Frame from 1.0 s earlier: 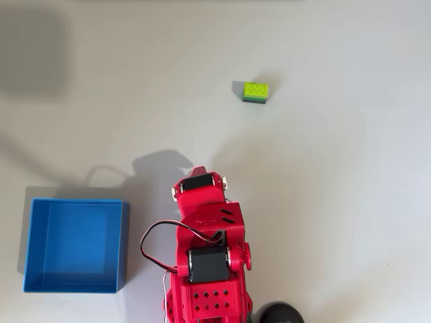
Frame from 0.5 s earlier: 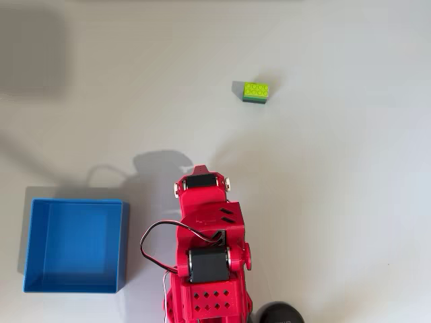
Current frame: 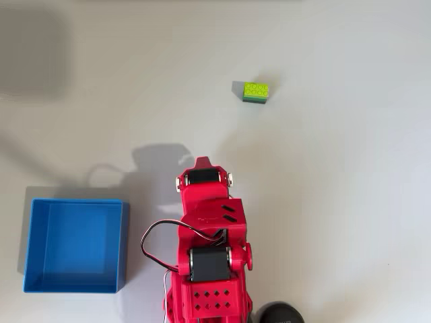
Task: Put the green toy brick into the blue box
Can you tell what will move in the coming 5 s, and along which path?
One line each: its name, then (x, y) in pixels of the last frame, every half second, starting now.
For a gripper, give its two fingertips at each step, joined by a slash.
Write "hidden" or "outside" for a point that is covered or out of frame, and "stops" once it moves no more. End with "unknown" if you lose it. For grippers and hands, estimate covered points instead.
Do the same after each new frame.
red robot gripper: (202, 158)/(203, 166) (214, 133)/(214, 140) (251, 73)/(249, 84) (267, 74)/(263, 98) (265, 75)/(261, 100) (264, 77)/(259, 103) (262, 78)/(257, 106) (259, 84)/(256, 102) (243, 76)/(241, 92) (223, 65)/(223, 81) (198, 68)/(199, 84)

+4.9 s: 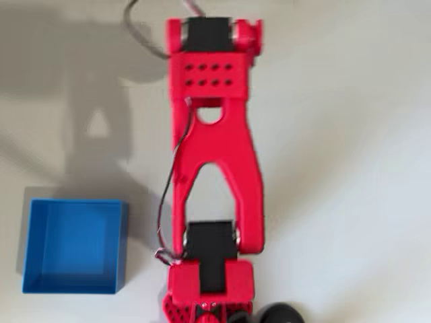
green toy brick: hidden hidden hidden (67, 238) (77, 232) (88, 226) hidden (86, 232) stops
red robot gripper: (208, 56)/(208, 73) (158, 115)/(164, 129) (109, 175)/(120, 186) (59, 234)/(75, 242) (54, 232)/(78, 243) (49, 229)/(80, 244) (38, 195)/(66, 212) (133, 105)/(143, 123) (195, 89)/(197, 102) (202, 129)/(203, 137) (202, 166)/(203, 172)

